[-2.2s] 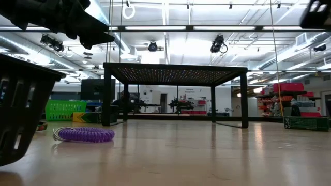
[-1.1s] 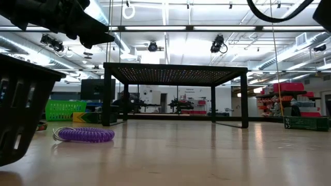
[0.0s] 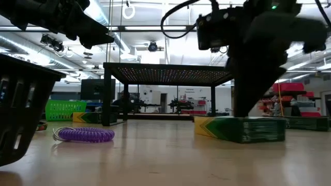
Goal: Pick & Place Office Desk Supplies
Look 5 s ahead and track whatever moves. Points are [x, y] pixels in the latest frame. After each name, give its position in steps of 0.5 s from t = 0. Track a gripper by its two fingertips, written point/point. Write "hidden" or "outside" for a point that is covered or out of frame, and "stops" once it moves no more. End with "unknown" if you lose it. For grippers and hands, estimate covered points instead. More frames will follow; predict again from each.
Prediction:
yellow and green crayon box: [239, 129] [239, 130] [239, 130] [239, 129] [238, 127] [238, 127] [240, 126] [244, 126] [248, 125] stops
robot's right gripper: [240, 121]/[240, 121] [232, 105]/[232, 105] [213, 96]/[213, 96] [238, 138]/[238, 138] [258, 135]/[258, 135] [291, 130]/[291, 130] [255, 113]/[255, 113] [253, 116]/[253, 116] [261, 109]/[261, 109] [203, 117]/[209, 118] [199, 99]/[208, 100]

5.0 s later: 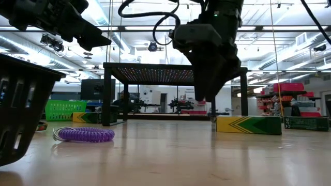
yellow and green crayon box: [248, 125] [251, 125] [255, 125] [256, 125] [262, 125] [276, 126] [291, 126] [303, 126] [316, 127] [320, 127] [319, 127]
robot's right gripper: [199, 99]/[208, 100] [217, 125]/[222, 119] [230, 116]/[231, 113] [232, 117]/[232, 116] [226, 109]/[228, 106] [216, 120]/[221, 115] [243, 128]/[245, 121] [299, 120]/[299, 112] [289, 115]/[289, 108] [309, 126]/[305, 116] [302, 123]/[300, 117]

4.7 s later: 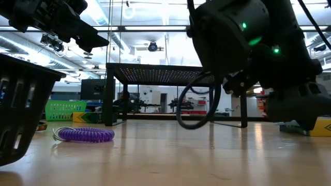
yellow and green crayon box: [322, 127] [317, 127] [321, 126] [266, 105] [246, 103] [229, 102] [211, 100] [180, 82] [134, 46] [85, 18] [59, 4]
robot's right gripper: [310, 126]/[307, 116] [301, 120]/[300, 119] [307, 117]/[307, 117] [251, 79]/[251, 79] [236, 73]/[236, 73] [220, 71]/[220, 71] [202, 67]/[202, 67] [177, 41]/[177, 41] outside outside outside

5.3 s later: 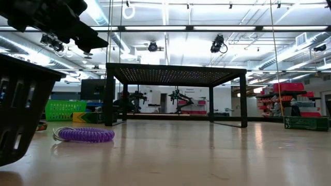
robot's left gripper: [108, 44]/[97, 34] [104, 31]/[94, 20] [104, 31]/[95, 20] [104, 31]/[95, 20] [105, 32]/[96, 21] [105, 33]/[97, 22] [105, 34]/[96, 23] [104, 36]/[95, 26] [102, 39]/[92, 28] [104, 55]/[95, 46] [99, 58]/[88, 45]
robot's right gripper: outside outside outside outside outside outside outside outside outside [220, 72]/[213, 67] [199, 72]/[190, 69]

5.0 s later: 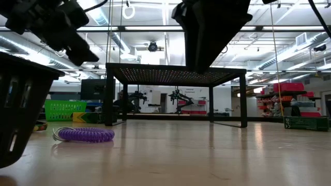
purple coil keychain: [85, 135] [85, 135] [85, 135] [85, 135] [85, 135] [85, 135] [85, 135] [85, 135] [85, 135] [87, 134] [93, 133]
robot's left gripper: [99, 58]/[88, 45] [59, 81]/[36, 64] [64, 90]/[42, 79] [88, 21]/[60, 4] [91, 28]/[72, 14] [95, 31]/[85, 23] [90, 25]/[77, 13] [85, 43]/[59, 19] [100, 98]/[77, 82] [112, 130]/[93, 129] [110, 133]/[98, 134]
robot's right gripper: [199, 72]/[190, 69] [205, 73]/[194, 70] [250, 77]/[242, 74] [128, 10]/[132, 24] [131, 91]/[132, 95] [123, 90]/[123, 95] [103, 98]/[105, 102] outside outside outside outside

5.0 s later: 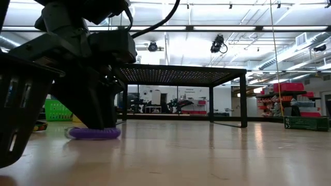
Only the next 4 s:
purple coil keychain: [93, 133] [100, 132] [104, 93] [88, 30] [84, 10] [102, 39] [99, 64] [83, 89] [73, 97]
robot's left gripper: [110, 133]/[98, 134] [110, 132]/[109, 132] [117, 85]/[116, 85] [101, 23]/[101, 22] [89, 2]/[89, 2] [103, 36]/[103, 35] [97, 60]/[98, 60] [80, 85]/[80, 85] [68, 98]/[68, 98]

